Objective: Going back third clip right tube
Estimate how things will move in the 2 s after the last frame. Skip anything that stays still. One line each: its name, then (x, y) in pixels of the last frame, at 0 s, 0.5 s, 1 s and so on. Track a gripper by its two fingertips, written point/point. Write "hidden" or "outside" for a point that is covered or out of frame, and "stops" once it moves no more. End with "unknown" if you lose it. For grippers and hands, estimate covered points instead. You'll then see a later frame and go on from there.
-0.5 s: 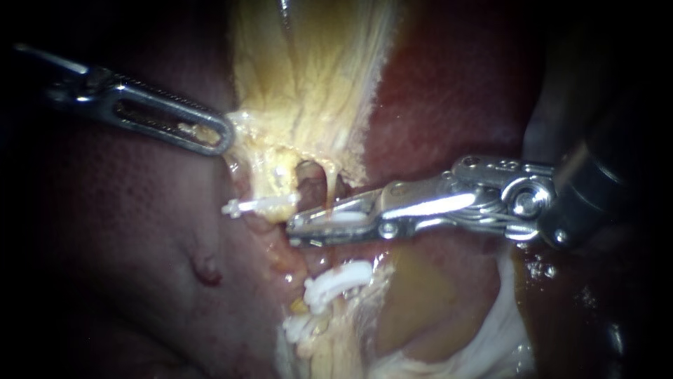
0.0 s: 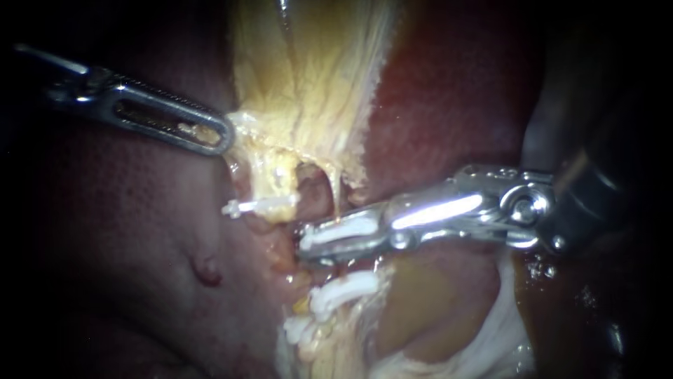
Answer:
white surgical clip: (339, 232) (336, 218) (333, 207) (333, 207) (349, 208)
yellowish gallbladder with tubes: (304, 95) (305, 92) (306, 89) (306, 89) (319, 93)
left gripper: (231, 136)/(228, 142) (231, 136)/(228, 142) (230, 136)/(227, 142) (230, 136)/(227, 142) (274, 155)/(271, 162)
right gripper: (299, 233)/(300, 255) (320, 203)/(314, 248) (347, 179)/(338, 243) (399, 176)/(398, 243) (411, 177)/(413, 245)

